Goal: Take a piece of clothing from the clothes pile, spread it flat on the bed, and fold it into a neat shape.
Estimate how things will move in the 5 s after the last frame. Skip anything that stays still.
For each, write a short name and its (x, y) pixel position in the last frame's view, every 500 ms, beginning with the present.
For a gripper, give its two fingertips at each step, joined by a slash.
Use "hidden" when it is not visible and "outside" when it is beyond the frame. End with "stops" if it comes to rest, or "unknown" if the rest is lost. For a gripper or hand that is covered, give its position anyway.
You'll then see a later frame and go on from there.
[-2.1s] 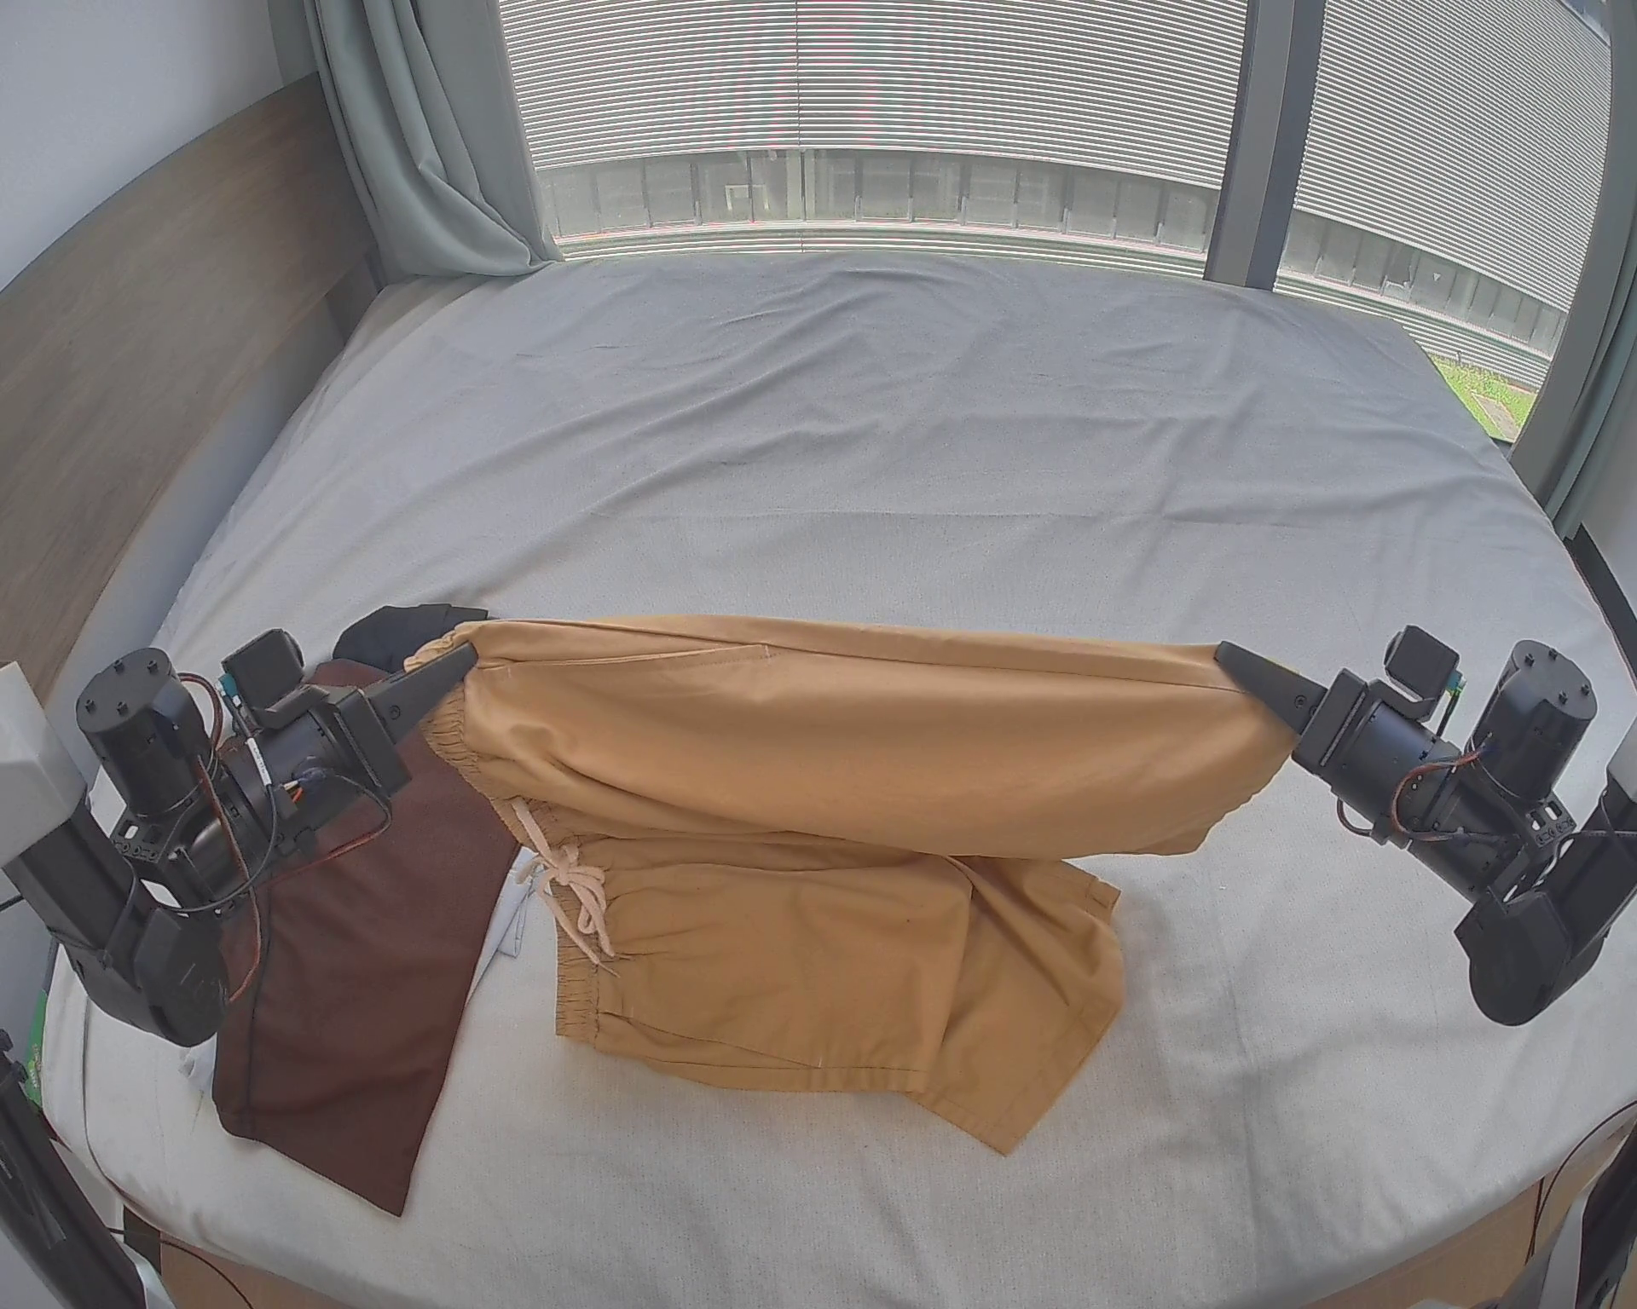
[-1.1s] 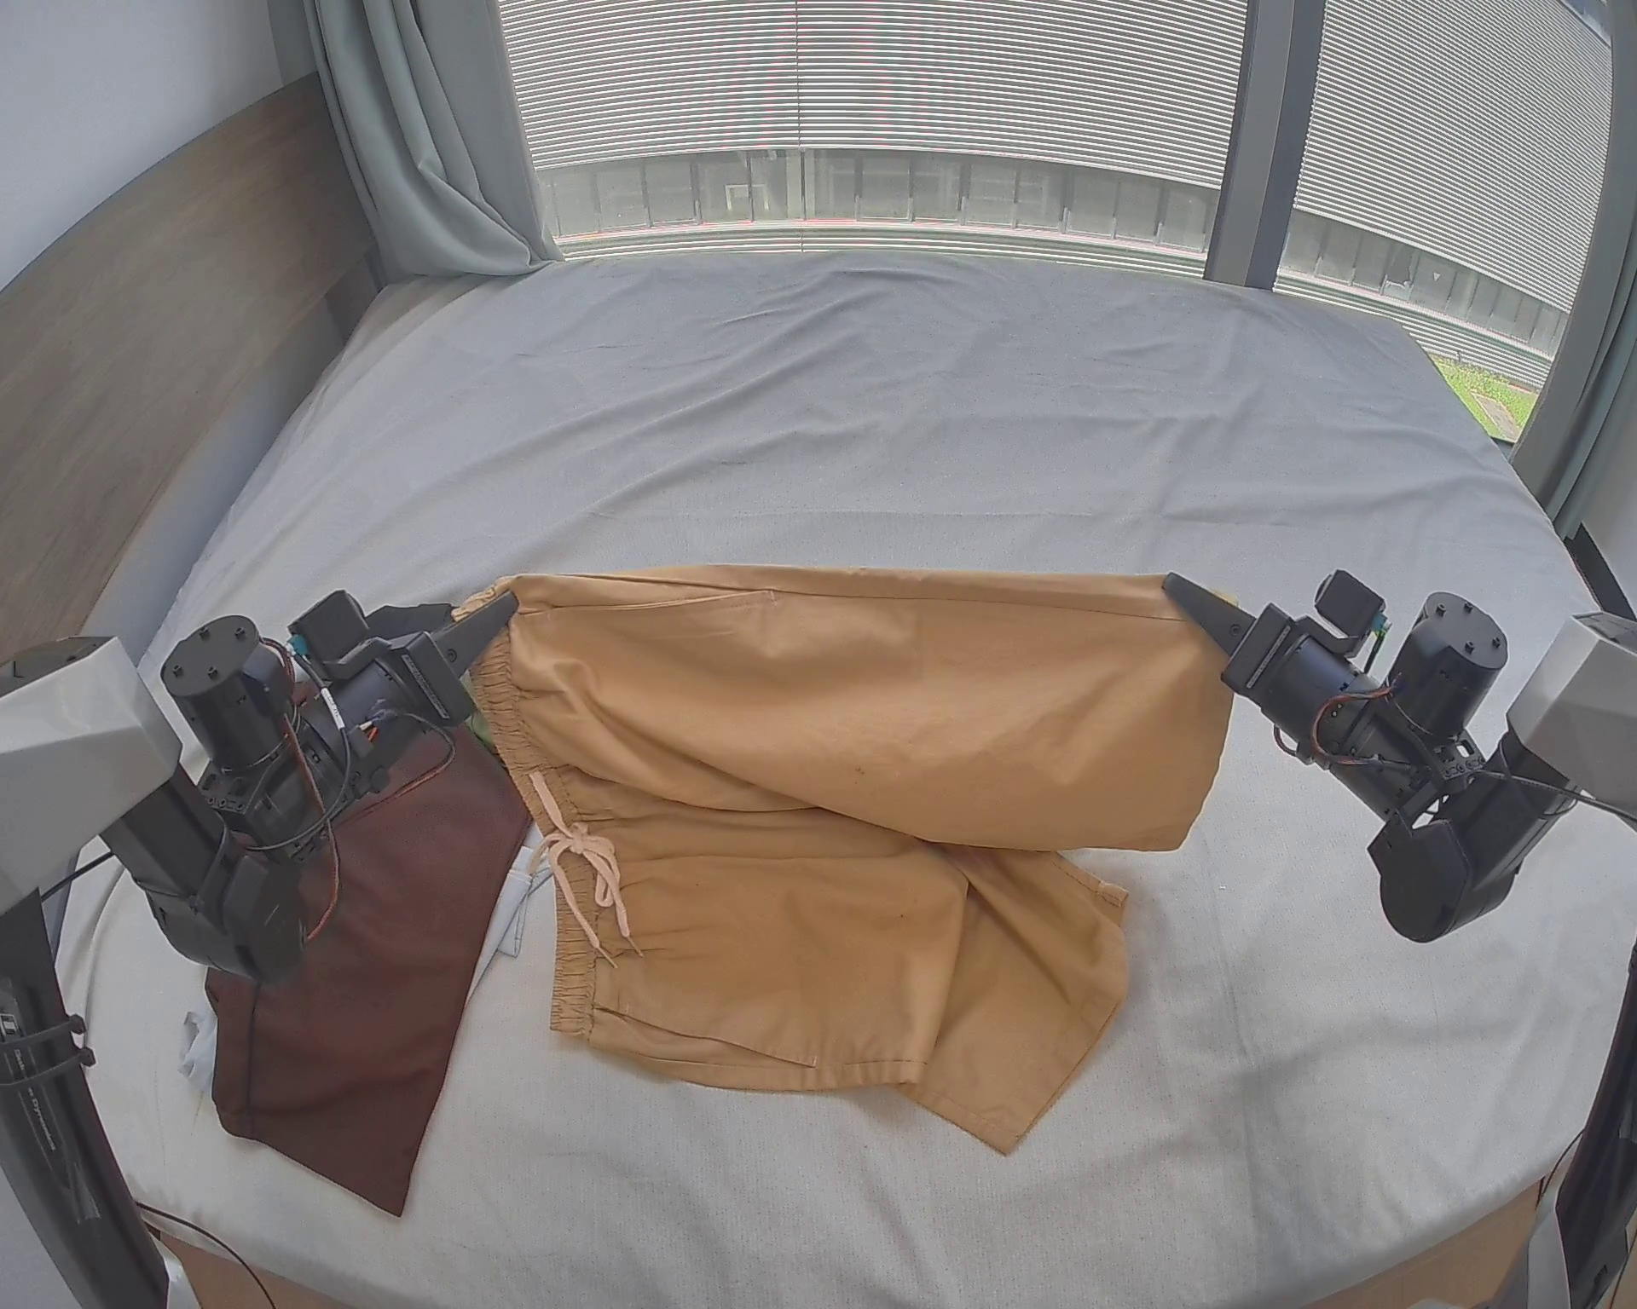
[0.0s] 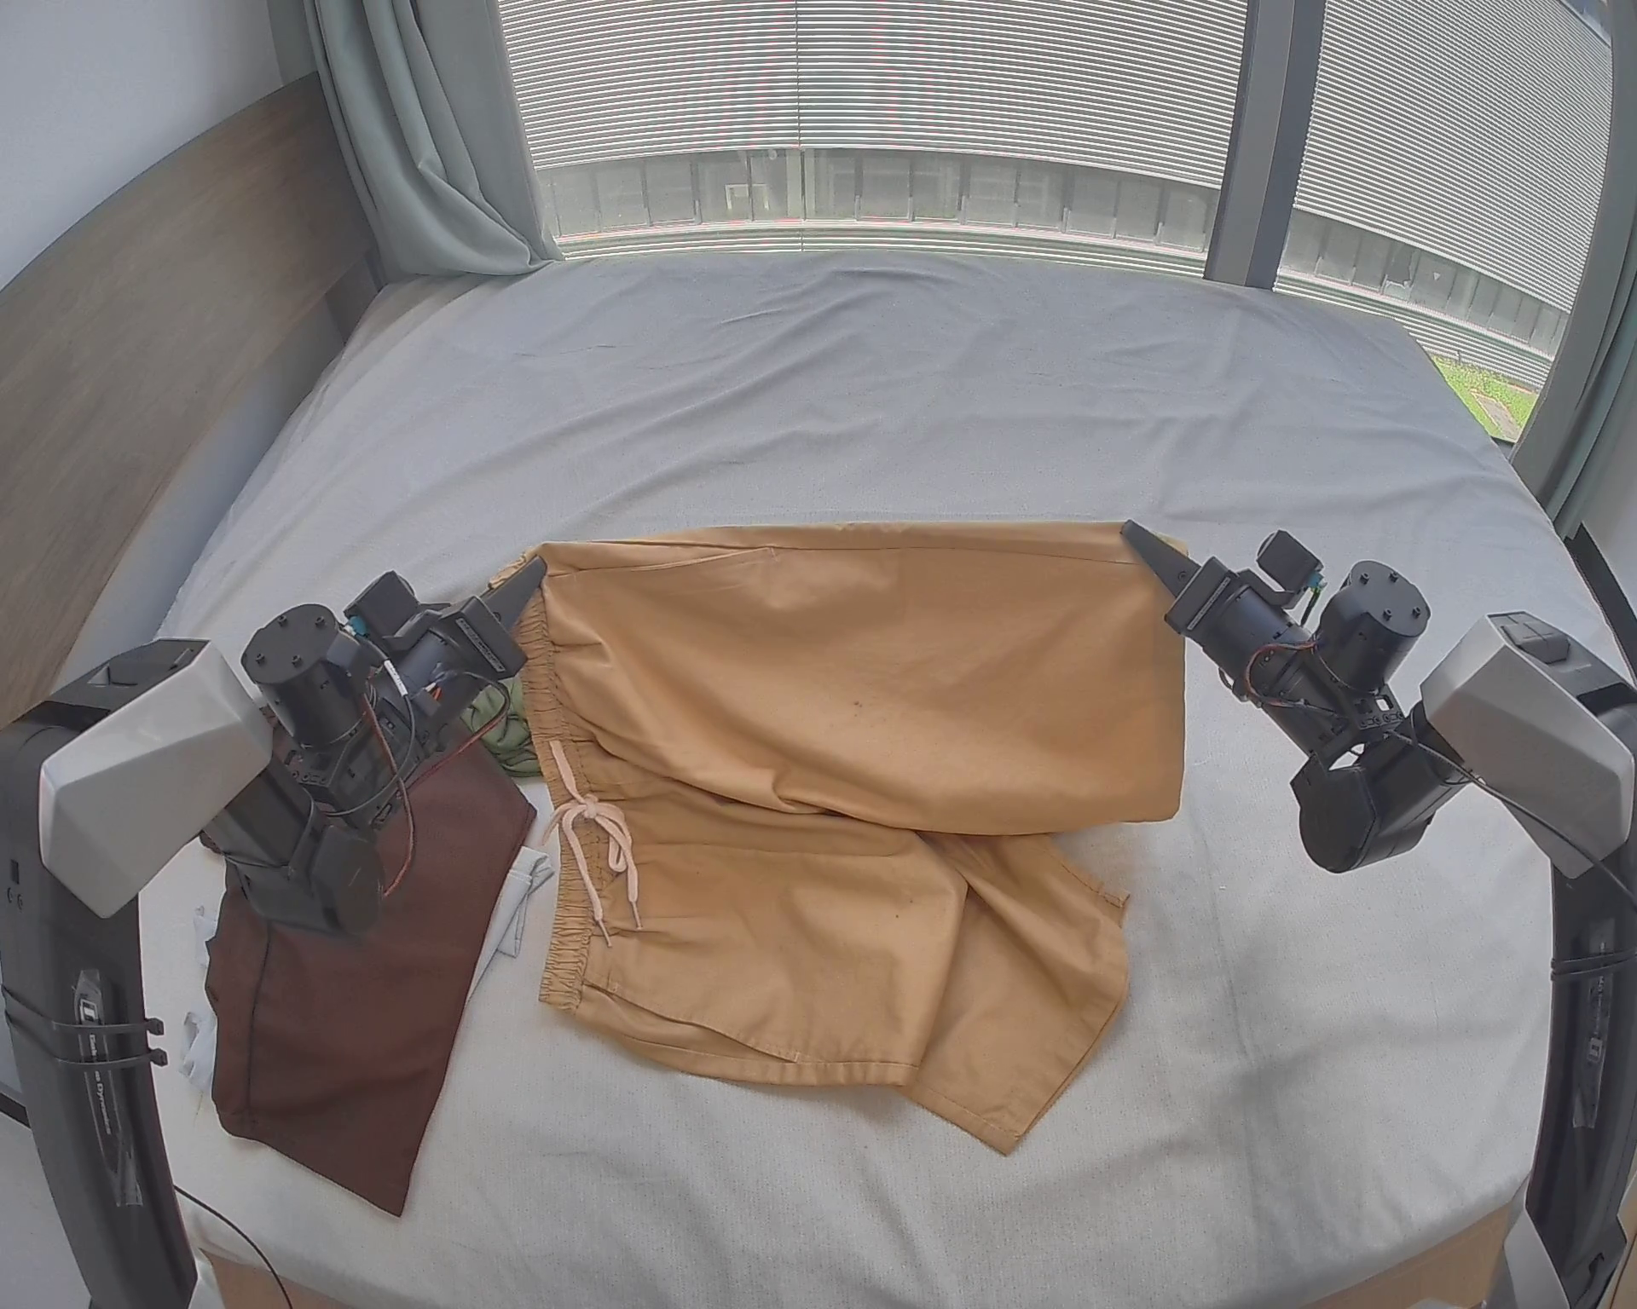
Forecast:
tan drawstring shorts: (842, 793) (839, 795) (836, 795) (836, 798) (836, 812) (835, 827) (834, 841) stops
robot's left gripper: (536, 571)/(540, 570) (541, 572)/(545, 570) (550, 563)/(553, 561) (558, 577)/(561, 575) (544, 586)/(587, 559) (563, 637)/(616, 599) (522, 665)/(578, 626) (458, 670)/(497, 639) (436, 672)/(481, 664) (464, 758)/(530, 809) (483, 810)/(548, 857)
robot's right gripper: (1129, 526)/(1132, 527) (1115, 535)/(1117, 536) (1100, 531)/(1102, 532) (1090, 526)/(1092, 527) (1077, 514)/(1103, 526) (1061, 551)/(1109, 572) (1071, 609)/(1124, 628) (1079, 655)/(1137, 666) (1106, 686)/(1160, 694) (1116, 765)/(1176, 765) (1112, 815)/(1174, 816)

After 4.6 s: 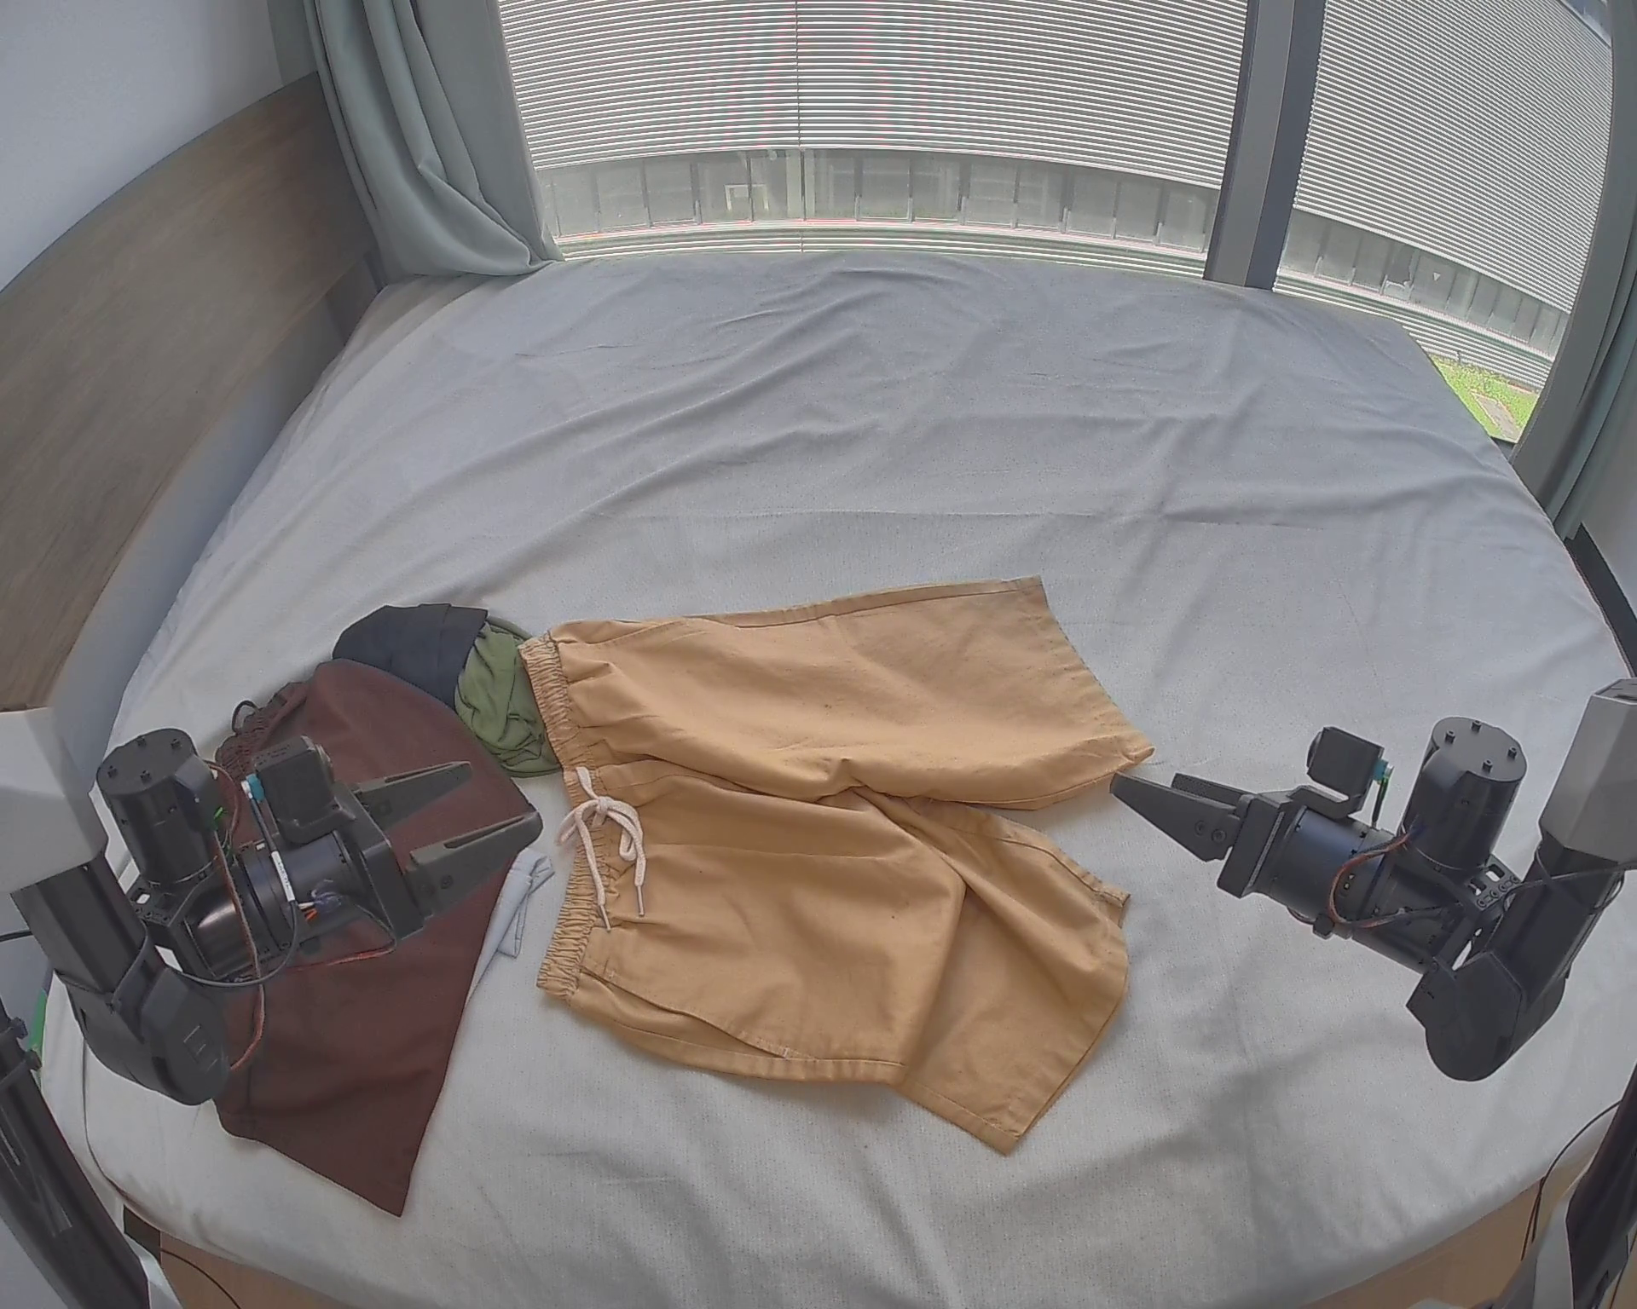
robot's left gripper: (469, 774)/(535, 824) (484, 812)/(549, 859) (486, 814)/(551, 861) (486, 816)/(551, 863) stops
robot's right gripper: (1118, 777)/(1177, 776) (1110, 827)/(1171, 828) (1100, 893)/(1160, 897) (1083, 942)/(1143, 948) (1046, 953)/(1104, 968) (1057, 900)/(1110, 921) (1076, 861)/(1127, 884) (1105, 865)/(1107, 866) (1130, 798)/(1132, 799) (1127, 772)/(1129, 773) (1114, 766)/(1116, 768)

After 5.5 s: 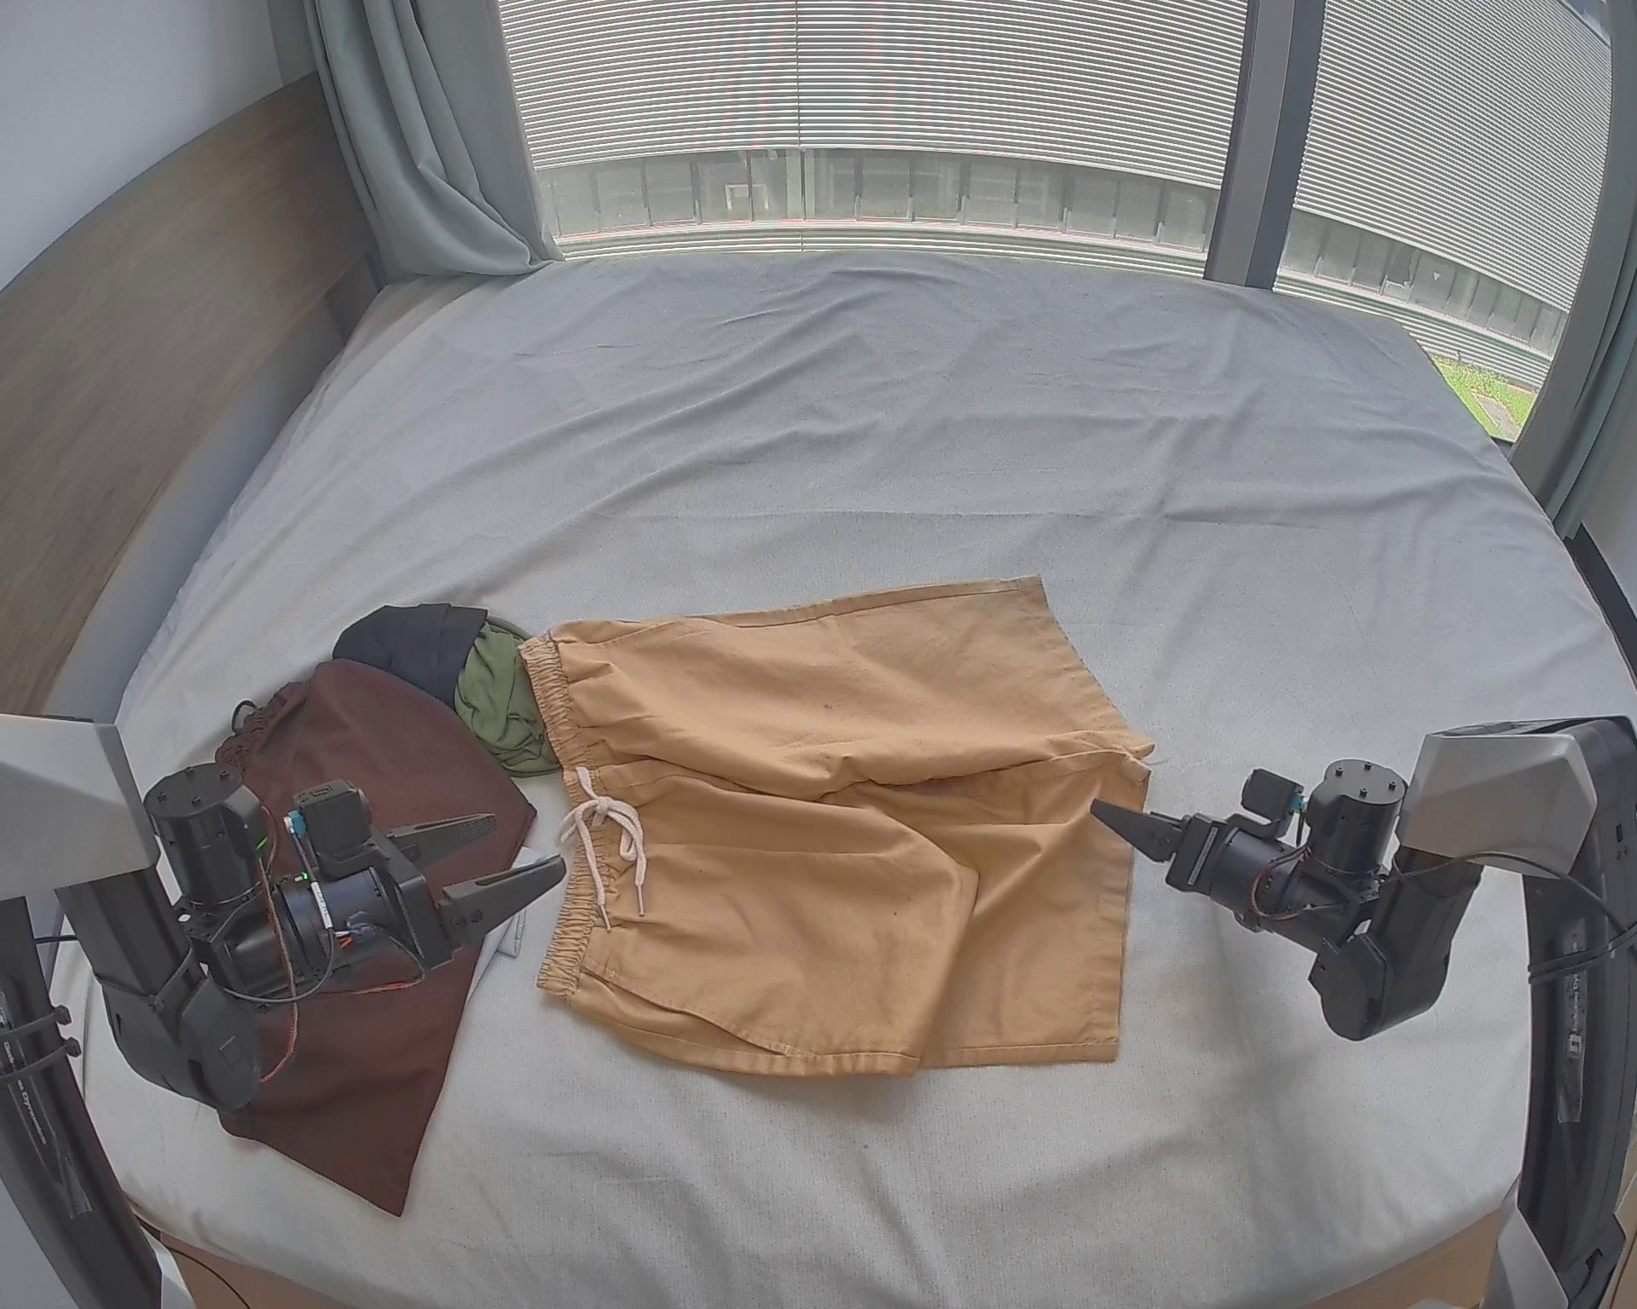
robot's left gripper: (495, 824)/(559, 868) (494, 824)/(559, 868) (494, 824)/(559, 869) (494, 825)/(559, 869) (493, 824)/(558, 867) (493, 823)/(558, 867) (494, 825)/(559, 869) (497, 862)/(560, 900) (515, 915)/(575, 936) (533, 969)/(592, 985) (551, 978)/(613, 974)
robot's right gripper: (1097, 802)/(1152, 813) (1115, 911)/(1166, 899) (1099, 965)/(1151, 949) (1077, 1026)/(1132, 1005) (1052, 1047)/(1106, 1031) (1038, 1038)/(1090, 1027) (1067, 1033)/(1071, 1032) stops

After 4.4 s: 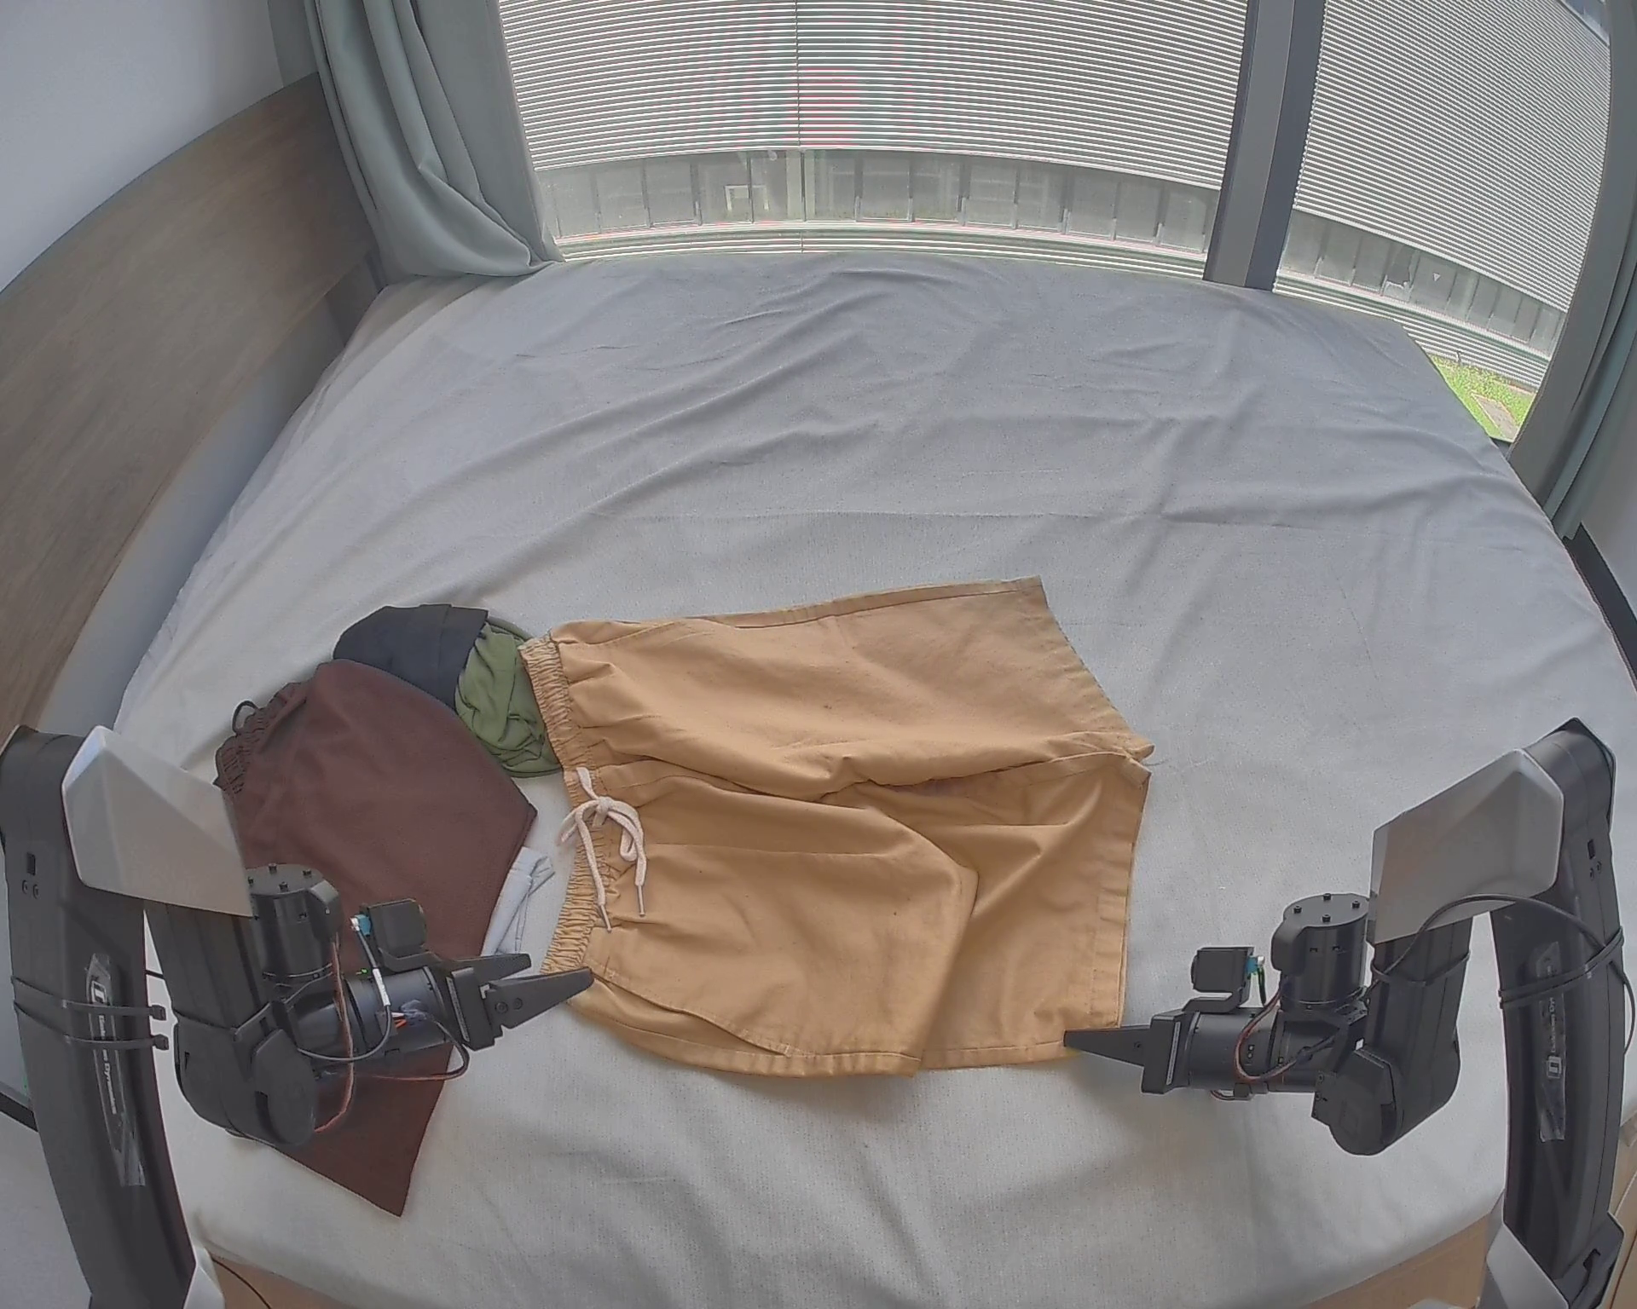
tan drawstring shorts: (844, 833) (844, 833) (845, 834) (847, 840) (851, 861) (854, 880) stops
robot's left gripper: (530, 961)/(590, 978) (547, 979)/(607, 978) (564, 977)/(620, 975) (576, 987)/(580, 988) (555, 1021)/(560, 1022) (547, 1061)/(552, 1063) (543, 1065)/(547, 1066) (522, 1060)/(584, 1088) (525, 1060)/(587, 1086) (548, 1062)/(561, 1068) (556, 1060)/(560, 1062)
robot's right gripper: (1068, 1034)/(1071, 1033) (1068, 1034)/(1071, 1033) (1068, 1033)/(1071, 1032) (1081, 1049)/(1084, 1047) (1123, 1067)/(1126, 1066) (1142, 1103)/(1146, 1101) (1150, 1111)/(1153, 1109) (1119, 1123)/(1173, 1092) stops

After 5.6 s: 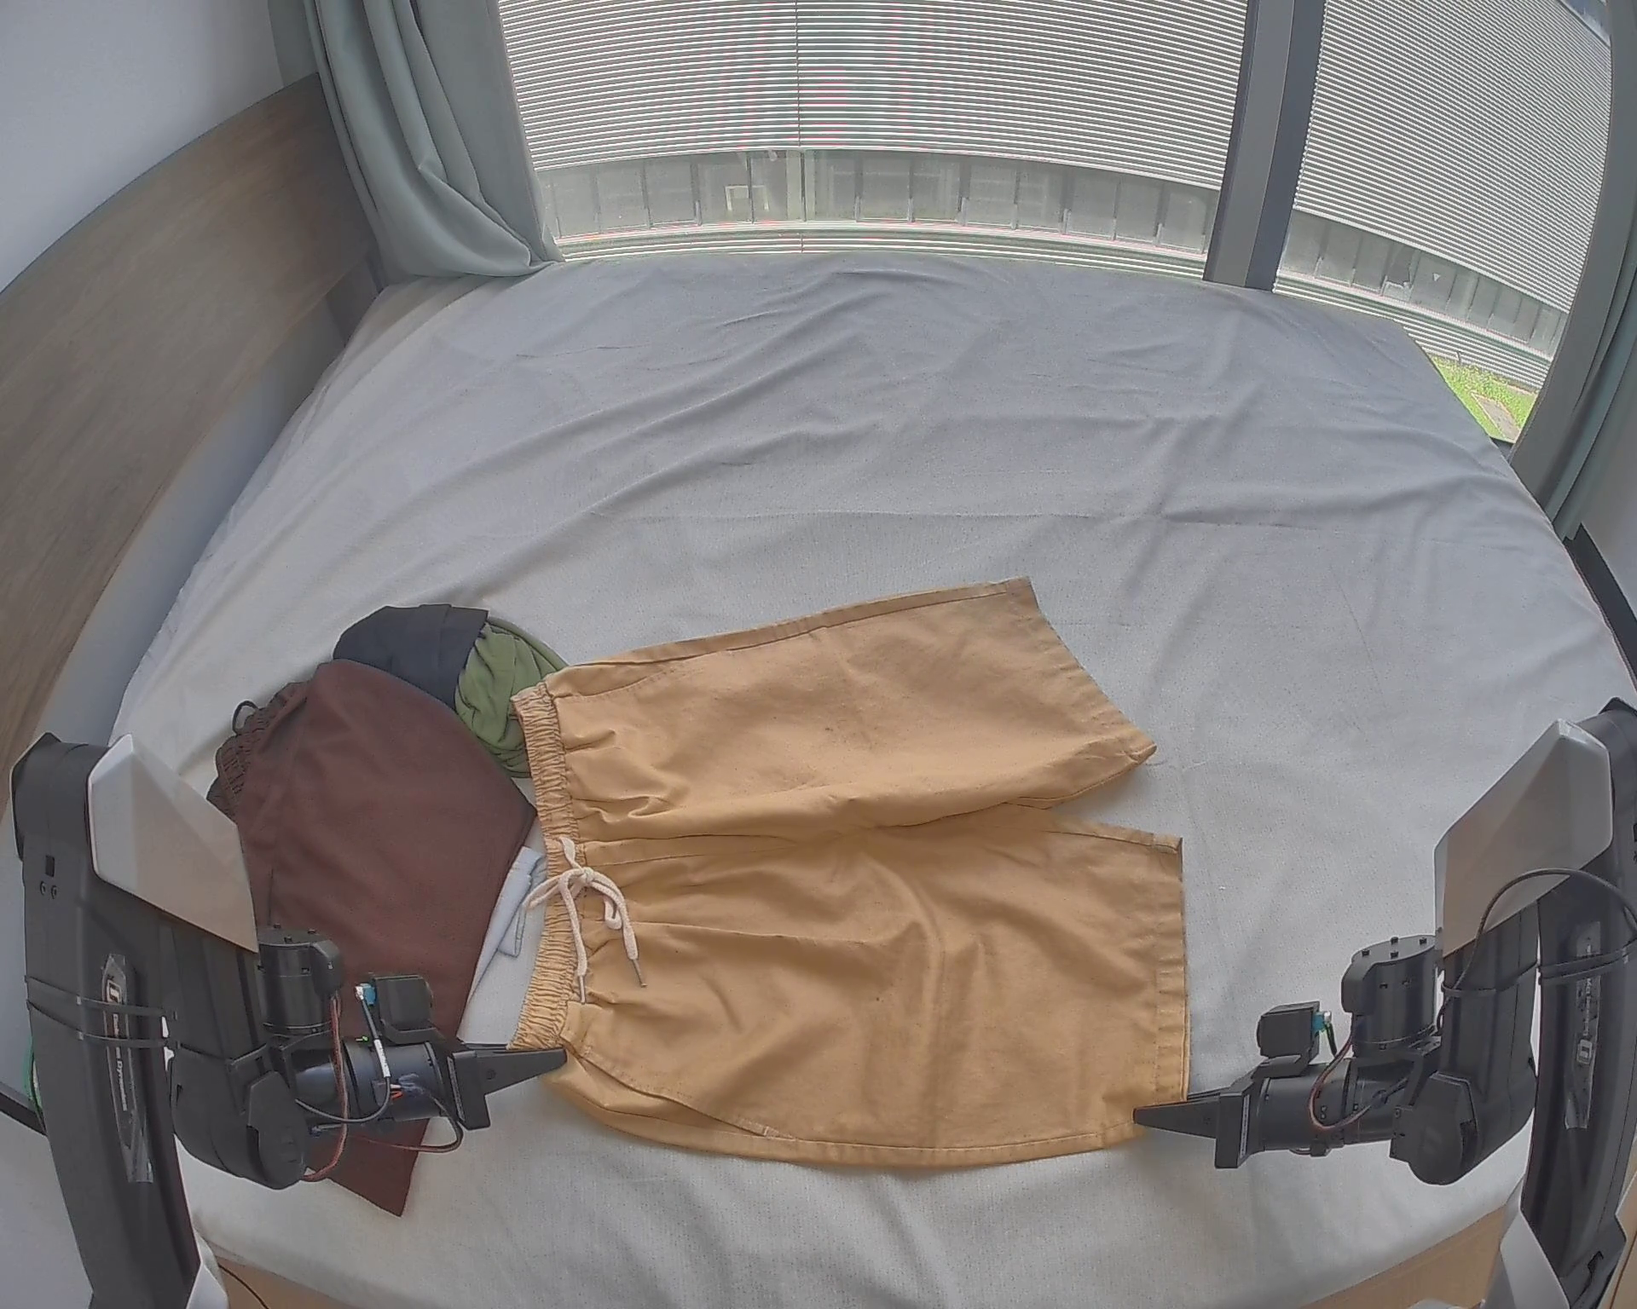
tan drawstring shorts: (852, 887) (852, 887) (854, 903) (853, 908) (852, 913) (847, 894) (845, 877) (848, 864) (852, 851) (853, 834) (849, 812)
robot's left gripper: (560, 1057)/(564, 1060) (558, 1071)/(562, 1073) (544, 1115)/(548, 1118) (536, 1145)/(540, 1149) (540, 1115)/(544, 1119) (551, 1044)/(555, 1046) (549, 988)/(552, 990) (541, 943)/(545, 944) (534, 918)/(538, 919) (530, 900)/(534, 900) (522, 869)/(526, 869)
robot's right gripper: (1136, 1111)/(1144, 1106) (1140, 1112)/(1144, 1110) (1153, 1138)/(1156, 1135) (1161, 1146)/(1164, 1143) (1157, 1125)/(1159, 1122) (1160, 1039)/(1163, 1036) (1171, 974)/(1174, 971) (1189, 954)/(1191, 951) (1197, 947)/(1199, 944) (1212, 925)/(1214, 921) (1224, 898)/(1226, 894)

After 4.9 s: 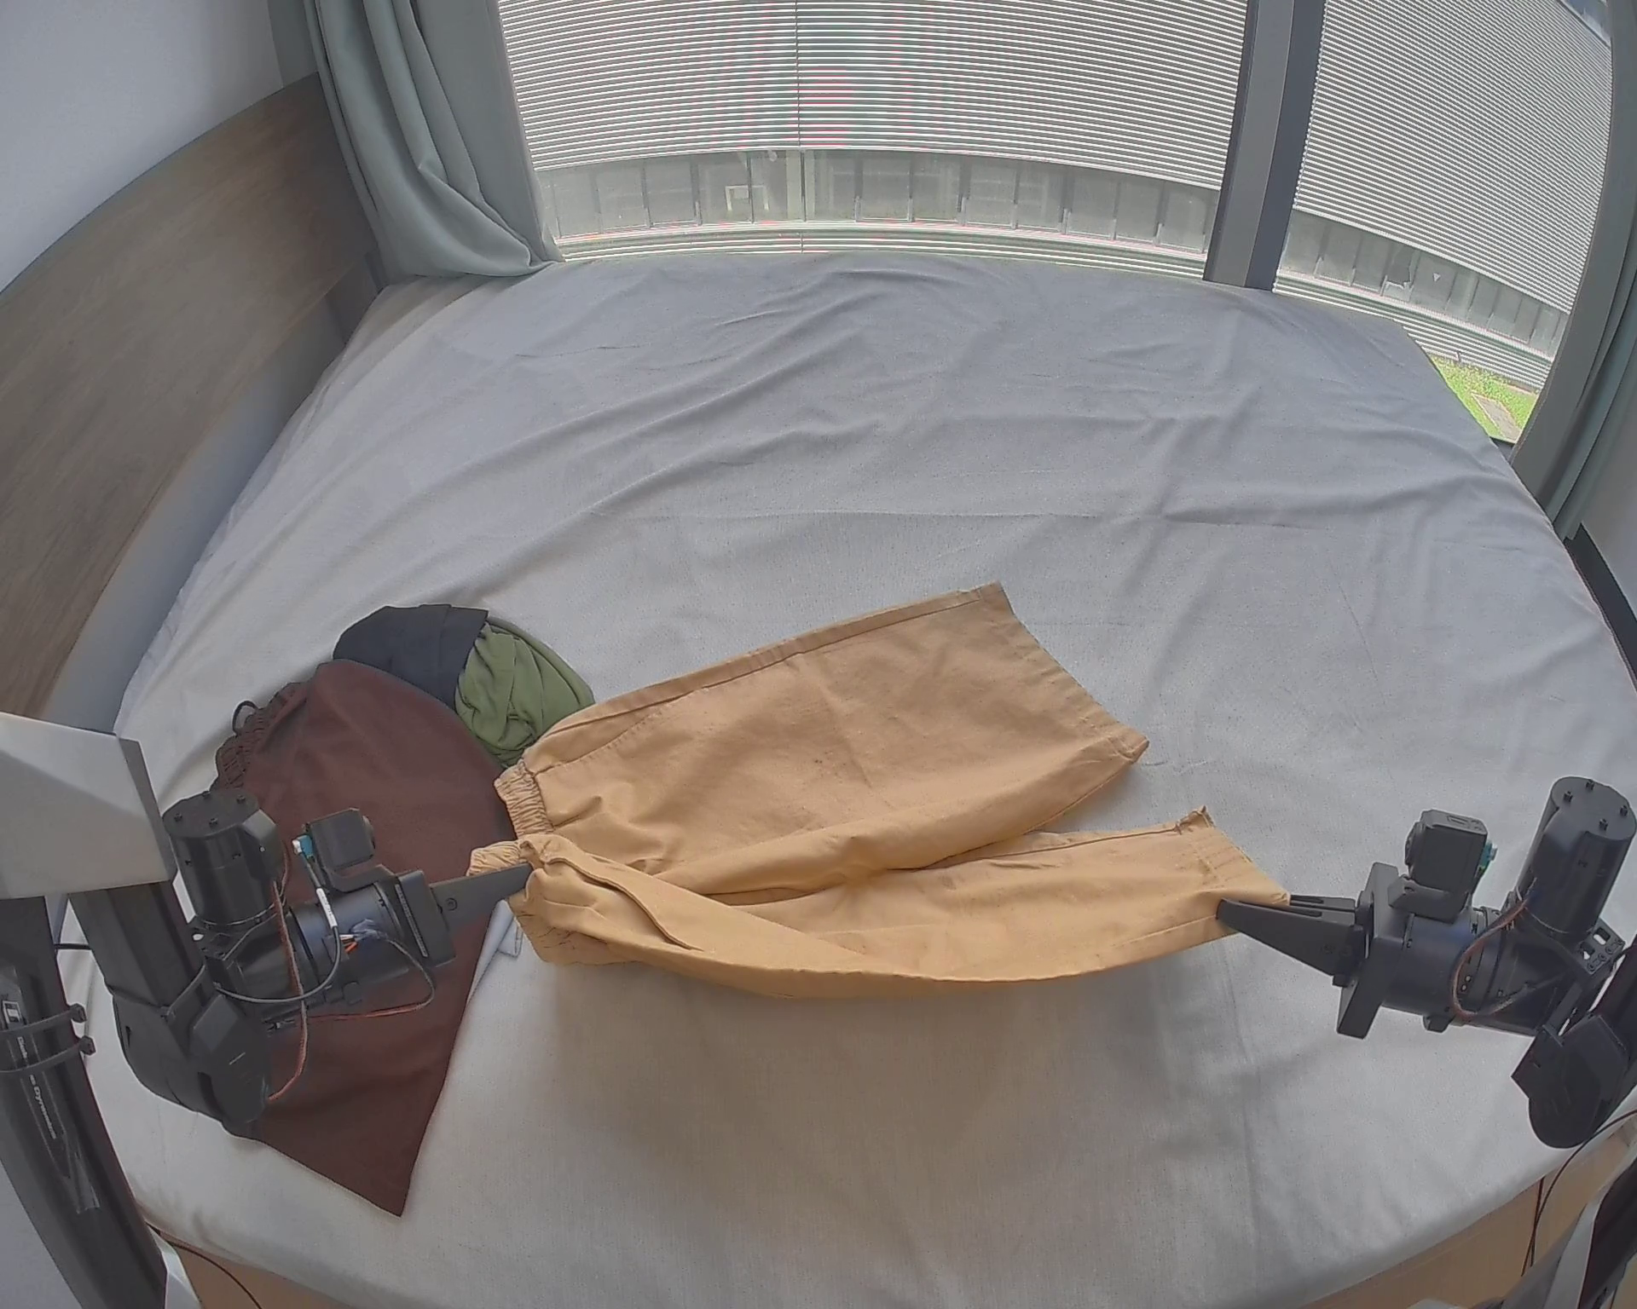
tan drawstring shorts: (852, 816) (839, 800) (836, 790) (844, 782) (844, 772) (844, 754) (843, 752) (842, 750) (837, 753) (832, 758) (827, 763)
robot's left gripper: (523, 874)/(528, 874) (518, 853)/(522, 852) (516, 846)/(520, 844) (514, 841)/(519, 840) (507, 820)/(511, 818) (500, 783)/(504, 781) (505, 780)/(509, 777) stops
robot's right gripper: (1222, 905)/(1224, 901) (1217, 846)/(1218, 843) (1190, 751)/(1192, 750) (1157, 665)/(1159, 666) (1138, 604)/(1140, 605) (1127, 575)/(1129, 576) (1104, 560)/(1106, 561) (1077, 537)/(1079, 538) (1057, 546)/(1059, 547) (1045, 557)/(1047, 558) (1034, 566)/(1041, 569)

